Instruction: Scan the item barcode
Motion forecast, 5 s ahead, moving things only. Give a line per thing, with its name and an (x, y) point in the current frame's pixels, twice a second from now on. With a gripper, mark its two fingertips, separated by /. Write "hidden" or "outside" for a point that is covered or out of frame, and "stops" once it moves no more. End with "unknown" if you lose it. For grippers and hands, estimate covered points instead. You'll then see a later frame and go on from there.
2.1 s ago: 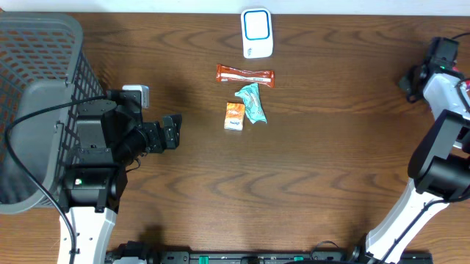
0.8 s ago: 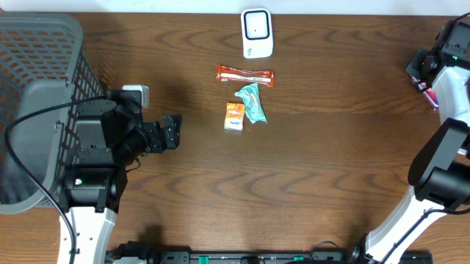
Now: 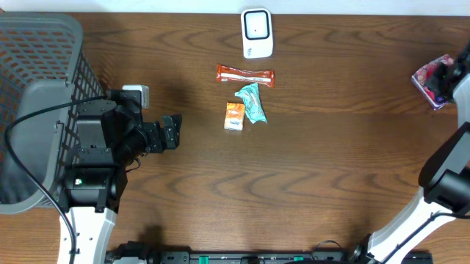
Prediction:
robot's right gripper: (444, 84)/(452, 89) (465, 98)/outside outside (447, 104)/(452, 108) (421, 88)/(428, 94) (415, 50)/(432, 63) (344, 52)/(367, 64) (298, 60)/(329, 66) (251, 81)/(279, 80) (239, 88)/(266, 85) (243, 90)/(260, 88)

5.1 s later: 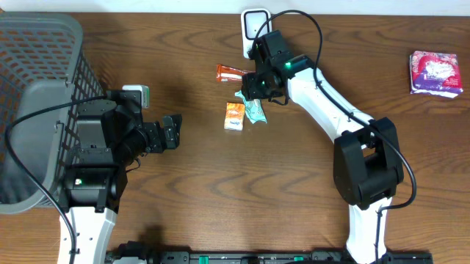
teal packet: (252, 103) (255, 103) (263, 103) (267, 98) (272, 102) stops
robot's right gripper: (243, 91)/(260, 89) (251, 100)/(255, 100) (265, 99)/(266, 99) (270, 94)/(270, 94) (270, 100)/(278, 99) (268, 101)/(279, 100) (272, 102)/(272, 102) (269, 103)/(273, 103) (264, 87)/(277, 85) (275, 86)/(286, 85) (274, 92)/(286, 91)

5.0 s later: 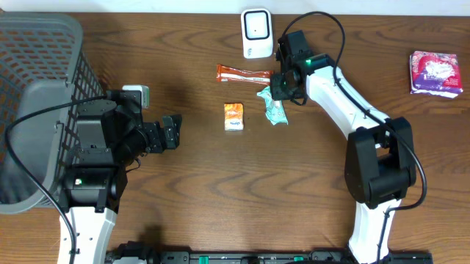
teal packet: (274, 106) (274, 105) (274, 106) (273, 108) (273, 108) (273, 108) (273, 108) (272, 108) (269, 98) (267, 86) (261, 69)
robot's right gripper: (274, 92)/(286, 91) (271, 103)/(282, 103) (270, 108)/(281, 108) (266, 96)/(281, 95) (262, 96)/(284, 95) (267, 98)/(282, 97) (272, 92)/(290, 91) (273, 103)/(286, 103) (269, 109)/(271, 109) (266, 87)/(268, 87) (264, 77)/(265, 77)

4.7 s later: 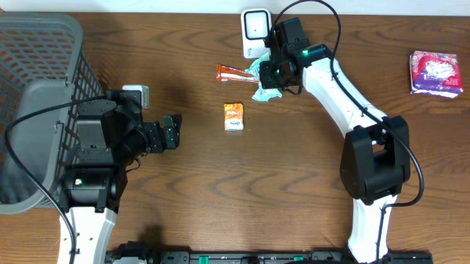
teal packet: (265, 78) (258, 65) (252, 51) (245, 21) (242, 13) (251, 18) (265, 22) (326, 27) (416, 53) (450, 84) (444, 96)
robot's right gripper: (264, 79)/(266, 79) (263, 76)/(265, 76) (253, 52)/(254, 52) (246, 20)/(248, 20) (245, 8)/(247, 7) (255, 18)/(257, 18) (267, 22)/(269, 22) (336, 7)/(337, 7) (431, 51)/(433, 52) outside (457, 92)/(459, 94)

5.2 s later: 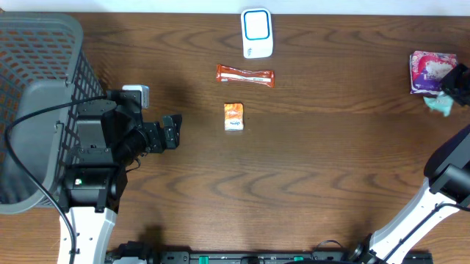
teal packet: (442, 99) (438, 103) (435, 108) stops
red snack bar: (245, 76) (245, 76) (245, 76) (245, 76) (245, 76) (245, 76) (245, 76) (245, 76) (248, 76) (256, 92) (259, 101)
robot's right gripper: (455, 91)/(460, 95) (446, 87)/(457, 96) (413, 67)/(424, 76) (354, 58)/(376, 68) (305, 57)/(333, 64) (283, 62)/(313, 65) (260, 64)/(290, 63) (242, 63)/(269, 59) (245, 83)/(260, 80) (259, 107)/(262, 107) (259, 113)/(277, 109)

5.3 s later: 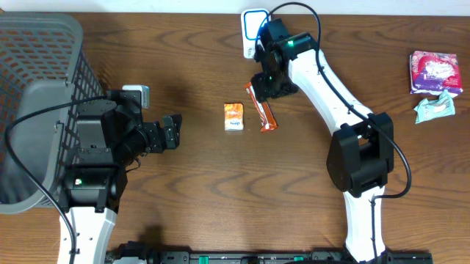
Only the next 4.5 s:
red snack bar: (261, 106) (261, 106) (264, 106) (267, 106) (270, 105) (272, 105) (270, 107) stops
robot's right gripper: (257, 98)/(276, 93) (256, 93)/(274, 88) (256, 101)/(268, 98) (257, 99)/(262, 98) (262, 98)/(262, 98) (268, 95)/(268, 95) (258, 97)/(266, 93) (257, 98)/(265, 93) (257, 90)/(264, 86) (250, 99)/(256, 96)

